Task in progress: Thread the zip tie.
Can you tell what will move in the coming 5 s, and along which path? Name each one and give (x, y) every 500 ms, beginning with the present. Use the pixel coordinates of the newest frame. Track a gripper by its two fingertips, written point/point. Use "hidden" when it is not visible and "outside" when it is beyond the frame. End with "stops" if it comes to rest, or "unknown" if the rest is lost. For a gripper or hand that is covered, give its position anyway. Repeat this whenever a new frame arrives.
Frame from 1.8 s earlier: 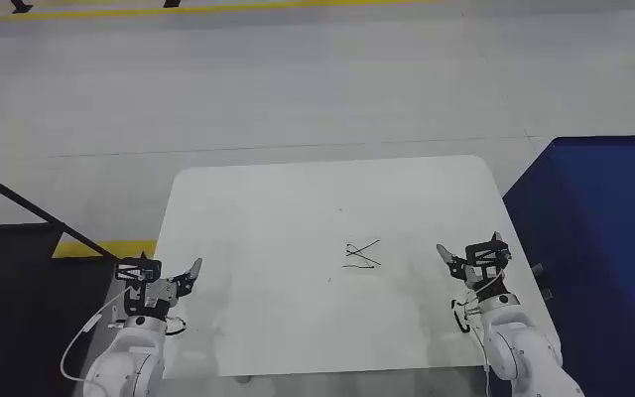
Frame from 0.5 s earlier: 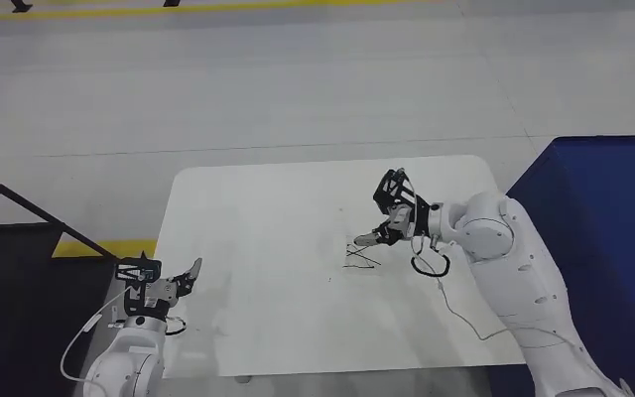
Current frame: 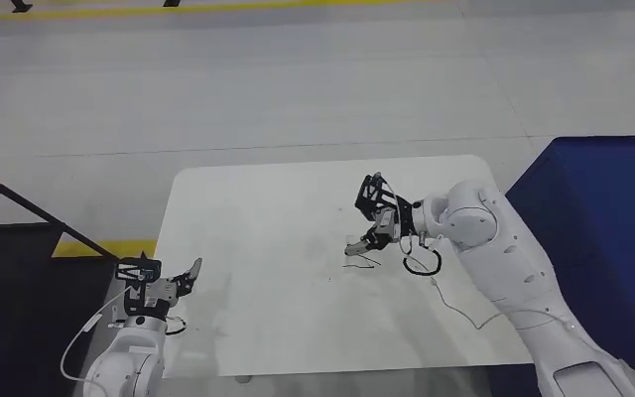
black zip tie: (363, 255) (363, 255) (363, 255) (363, 255) (363, 255) (363, 255) (362, 255) (360, 257) (356, 258) (351, 257) (345, 256)
robot's right gripper: (347, 256)/(361, 210) (353, 246)/(363, 215) (356, 261)/(378, 223) (356, 265)/(383, 237) (361, 264)/(372, 250) (359, 262)/(363, 256) (355, 264)/(362, 254) (356, 261)/(356, 260) (349, 265)/(349, 265) (347, 267)/(347, 266) (330, 249)/(330, 249)

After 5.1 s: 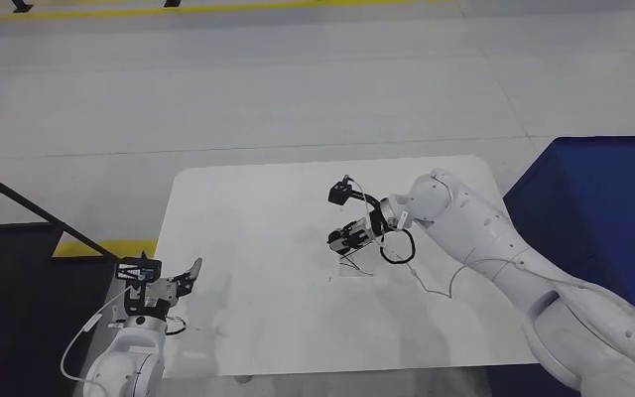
black zip tie: (345, 256) (332, 259) (324, 261) (328, 257) (335, 270) (337, 286) (337, 291) (337, 289) (337, 277) (336, 271) (331, 276)
robot's left gripper: (141, 254)/(205, 261) (177, 271)/(228, 288) (235, 296)/(274, 340) (284, 300)/(302, 337) (287, 267)/(279, 277) (299, 268)/(296, 272) (308, 264)/(315, 268) (314, 268)/(320, 272) (314, 274)/(317, 276) (340, 297)/(344, 299) (343, 293)/(346, 295)
robot's right gripper: (330, 249)/(330, 249) (321, 248)/(321, 248) (311, 249)/(311, 249) (319, 243)/(319, 243) (322, 271)/(322, 271) (322, 284)/(322, 284) (322, 282)/(322, 282) (323, 284)/(323, 284) (326, 258)/(326, 258) (323, 258)/(323, 258) (317, 265)/(317, 265)

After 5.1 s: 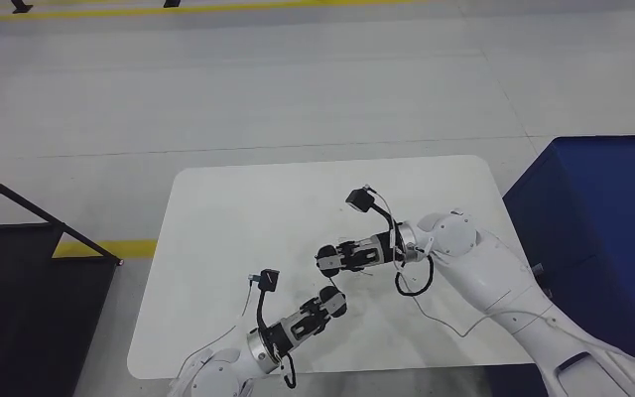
robot's left gripper: (344, 293)/(346, 294) (342, 291)/(342, 291) (339, 286)/(339, 286) (338, 285)/(338, 285) (338, 287)/(339, 287) (339, 288)/(339, 288) (307, 279)/(307, 271) (314, 271)/(319, 270) (318, 266)/(318, 266) (317, 270)/(317, 270) (307, 261)/(307, 261)
robot's right gripper: (316, 266)/(316, 265) (317, 263)/(316, 261) (329, 283)/(323, 262) (323, 280)/(320, 266) (320, 275)/(320, 273) (320, 275)/(320, 275) (329, 268)/(329, 268) (323, 287)/(323, 287) (322, 289)/(322, 289) (325, 283)/(325, 283) (336, 275)/(331, 275)

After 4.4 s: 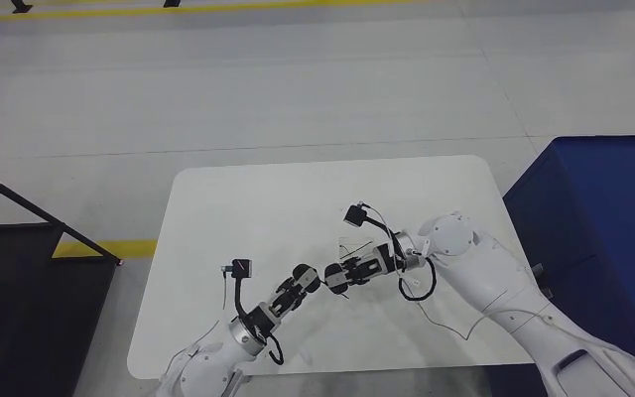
black zip tie: (327, 285) (326, 278) (325, 271) (322, 267) (325, 265) (334, 255) (355, 244) (343, 258) (333, 296) (337, 332) (324, 336)
robot's left gripper: (316, 269)/(316, 269) (309, 262)/(309, 262) (301, 251)/(301, 251) (307, 254)/(307, 254) (308, 255)/(308, 255) (287, 257)/(280, 255) (286, 258)/(279, 256) (278, 264)/(281, 243) (282, 273)/(290, 250) stops
robot's right gripper: (325, 284)/(325, 284) (333, 272)/(331, 271) (335, 273)/(321, 263) (317, 270)/(312, 267) (313, 270)/(312, 270) (330, 254)/(330, 253) (356, 242)/(356, 242) (331, 266)/(331, 266) (314, 305)/(314, 305) (328, 343)/(327, 342) (328, 366)/(327, 363)

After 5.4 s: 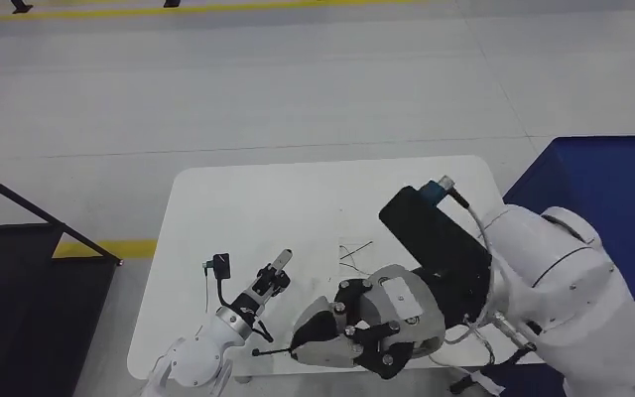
black zip tie: (310, 347) (453, 344) (368, 384) (385, 372) (402, 360) (389, 258) (414, 190) (452, 188) (457, 187) (475, 186) (475, 186)
robot's left gripper: (282, 273)/(290, 250) (282, 273)/(290, 250) (282, 273)/(290, 250) (282, 273)/(290, 250) (282, 273)/(290, 250) (282, 273)/(290, 250) (282, 273)/(290, 250) (305, 262)/(327, 248) (313, 255)/(343, 243) (319, 251)/(347, 241) (347, 211)/(406, 236)
robot's right gripper: (291, 358)/(290, 356) (447, 366)/(443, 367) outside (330, 323)/(329, 320) outside (343, 268)/(342, 267) (442, 188)/(441, 189) (446, 188)/(445, 188) (445, 189)/(444, 189) (468, 184)/(468, 184) (468, 184)/(468, 184)

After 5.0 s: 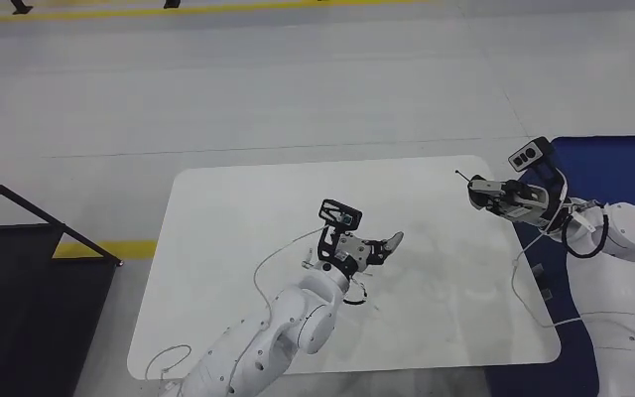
black zip tie: (475, 186) (475, 186) (475, 186) (475, 186) (475, 186) (475, 186) (475, 186) (475, 186) (475, 186) (475, 186) (464, 203)
robot's left gripper: (347, 211)/(406, 236) (341, 207)/(392, 244) (345, 227)/(387, 267) (367, 239)/(377, 249) (361, 240)/(368, 246) (360, 246)/(366, 253) (356, 241)/(365, 250) (357, 239)/(363, 243) (365, 242)/(365, 242) (370, 240)/(370, 240) (376, 228)/(376, 228)

